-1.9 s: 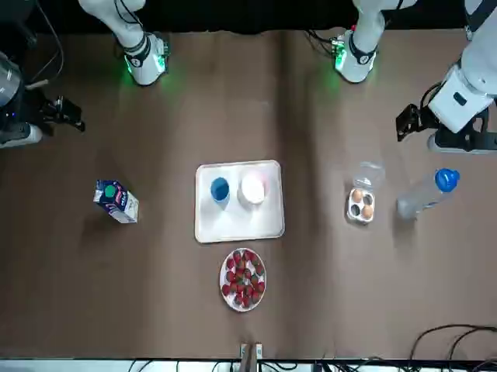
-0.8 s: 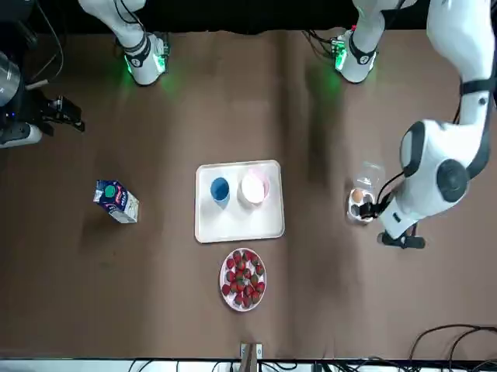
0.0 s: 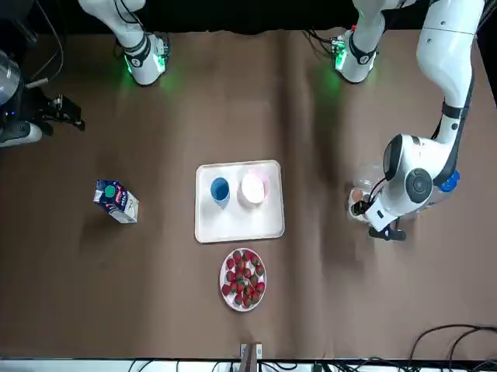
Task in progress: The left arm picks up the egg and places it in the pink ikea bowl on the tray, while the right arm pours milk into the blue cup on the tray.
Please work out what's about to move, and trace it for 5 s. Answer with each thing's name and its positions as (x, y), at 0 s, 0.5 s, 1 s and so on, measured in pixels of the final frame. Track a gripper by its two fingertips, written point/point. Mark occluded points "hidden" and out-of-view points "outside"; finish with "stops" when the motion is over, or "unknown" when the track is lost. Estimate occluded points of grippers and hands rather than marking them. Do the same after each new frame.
left gripper: (84, 123)/(82, 129) (84, 121)/(83, 127) (84, 119)/(83, 126) (84, 119)/(83, 126) (88, 124)/(87, 130) (97, 150)/(96, 156) (83, 163)/(67, 178) (73, 168)/(58, 194) (75, 174)/(67, 207) (87, 177)/(85, 211) (100, 179)/(98, 212)
right gripper: (353, 205)/(360, 216) (357, 202)/(363, 217) (360, 201)/(365, 217) (362, 201)/(367, 217) (363, 202)/(367, 217) (363, 202)/(367, 217) (363, 203)/(368, 217) (363, 204)/(368, 217) (364, 204)/(369, 217) (361, 202)/(367, 215) (335, 191)/(343, 203)

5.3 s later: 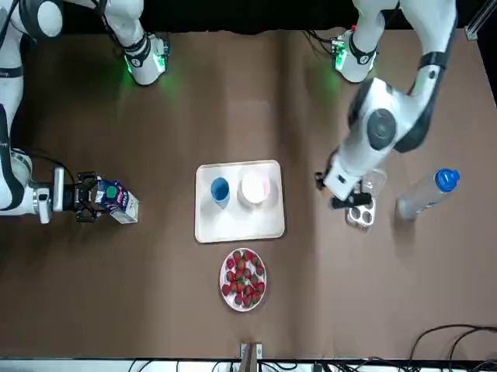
brown egg: (326, 191) (281, 183) (256, 184) hidden hidden hidden hidden hidden (261, 192) stops
blue and white milk carton: (117, 202) (117, 202) (117, 202) (117, 202) (118, 202) (119, 203) (121, 202) (126, 194) (133, 187) (152, 180) (171, 173)
left gripper: (106, 181)/(106, 213) (110, 184)/(110, 215) (110, 185)/(110, 217) (112, 186)/(112, 218) (116, 187)/(115, 219) (117, 189)/(116, 219) (120, 188)/(119, 217) (125, 180)/(125, 210) (133, 173)/(133, 203) (152, 167)/(151, 195) (172, 161)/(169, 187)
right gripper: (322, 185)/(331, 196) (276, 178)/(285, 189) (250, 179)/(260, 190) (248, 181)/(259, 193) (248, 186)/(259, 198) (247, 191)/(258, 201) (258, 194)/(267, 204) (300, 195)/(307, 205) (339, 193)/(345, 203) (358, 173)/(361, 181) (376, 152)/(378, 159)

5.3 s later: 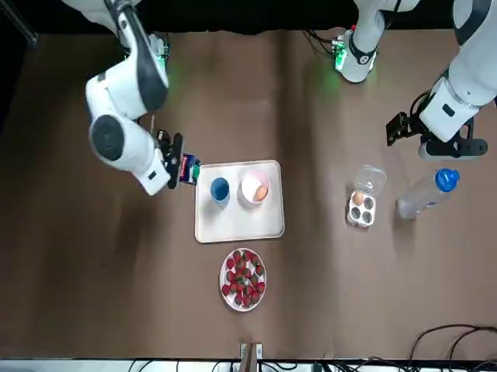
blue and white milk carton: (183, 168) (191, 168) (195, 167) (197, 167) (197, 169) (197, 170) (190, 174) (164, 182) (130, 190) (114, 198) (109, 202)
left gripper: (185, 157)/(181, 181) (194, 158)/(188, 181) (199, 157)/(193, 179) (201, 158)/(195, 179) (202, 159)/(196, 181) (201, 161)/(195, 182) (193, 164)/(187, 186) (164, 170)/(161, 195) (129, 177)/(128, 205) (112, 184)/(111, 213) (107, 188)/(105, 217)
right gripper: (388, 138)/(389, 145) (388, 139)/(389, 146) (388, 139)/(389, 146) (388, 139)/(389, 146) (388, 139)/(389, 146) (388, 142)/(389, 149) (389, 145)/(390, 152) (387, 149)/(389, 156) (382, 155)/(384, 161) (376, 153)/(379, 160) (378, 148)/(380, 155)

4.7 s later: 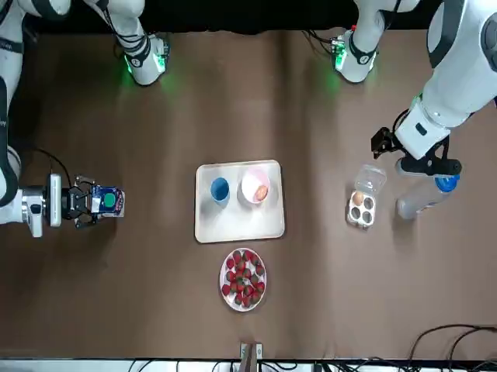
blue and white milk carton: (107, 202) (111, 202) (112, 200) (114, 198) (117, 196) stops
left gripper: (104, 187)/(103, 217) (109, 188)/(107, 217) (111, 187)/(110, 216) (113, 185)/(112, 215) (112, 182)/(112, 214) (106, 178)/(107, 213) (93, 179)/(94, 212) (82, 179)/(82, 211) (79, 180)/(76, 210) (91, 180)/(77, 201) (91, 169)/(79, 181)
right gripper: (373, 152)/(376, 159) (382, 145)/(384, 152) (386, 141)/(387, 148) (392, 136)/(393, 142) (405, 127)/(406, 133) (407, 126)/(409, 133) (407, 130)/(408, 137) (406, 132)/(408, 139) stops

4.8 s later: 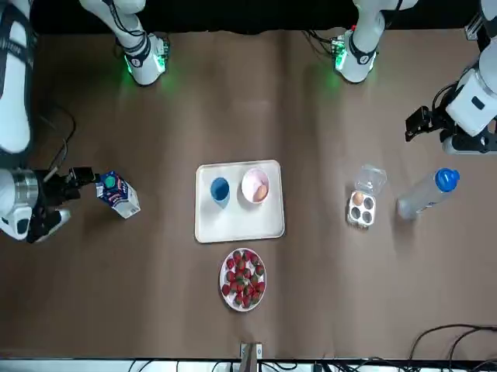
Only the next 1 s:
left gripper: (99, 178)/(80, 195) (79, 155)/(77, 161) (72, 133)/(71, 139)

